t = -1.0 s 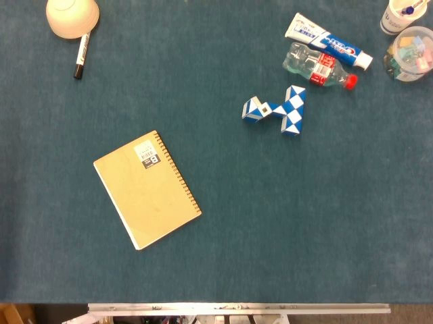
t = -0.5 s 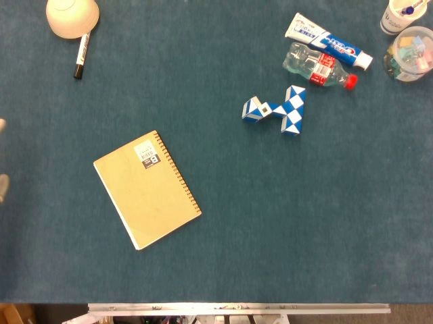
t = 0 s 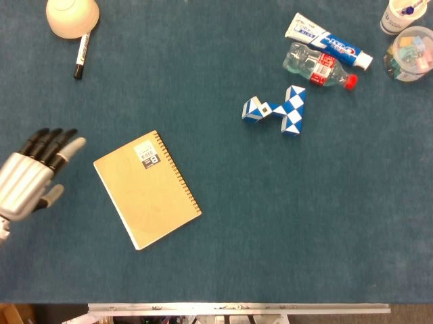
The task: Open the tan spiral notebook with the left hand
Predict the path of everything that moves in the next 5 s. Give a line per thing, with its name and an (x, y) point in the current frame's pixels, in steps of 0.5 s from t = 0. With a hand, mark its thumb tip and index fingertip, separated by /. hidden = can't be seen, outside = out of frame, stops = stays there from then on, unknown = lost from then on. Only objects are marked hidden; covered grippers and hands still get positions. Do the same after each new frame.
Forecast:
tan spiral notebook: (147, 189) (147, 189) (147, 189) (147, 189) (158, 186) (169, 182) (175, 180) (159, 178) (102, 181) (93, 184) (109, 163)
left robot hand: (60, 188)/(83, 140) (93, 200)/(124, 162) (105, 203)/(136, 167) (114, 200)/(145, 168) (125, 198)/(156, 164) (137, 192)/(163, 165) (147, 186)/(164, 172) (137, 178)/(149, 170) (88, 168)/(98, 160) (108, 166)/(119, 160) (144, 159)/(160, 152)

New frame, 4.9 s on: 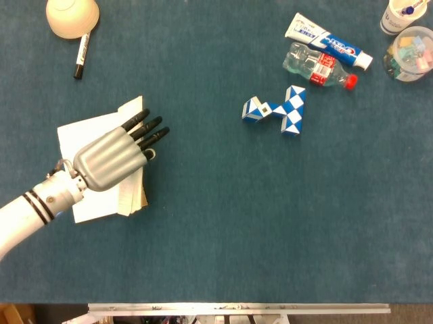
tan spiral notebook: (104, 164) (133, 159) (136, 160) stops
left robot hand: (140, 160)/(152, 155) (161, 156)/(189, 140) (164, 154)/(198, 134) (128, 140)/(155, 115) (134, 165)/(157, 146) (142, 181)/(162, 165) (145, 184)/(166, 168) (108, 189)/(131, 163) (127, 203)/(147, 185) (124, 192)/(146, 171) (79, 175)/(98, 138)

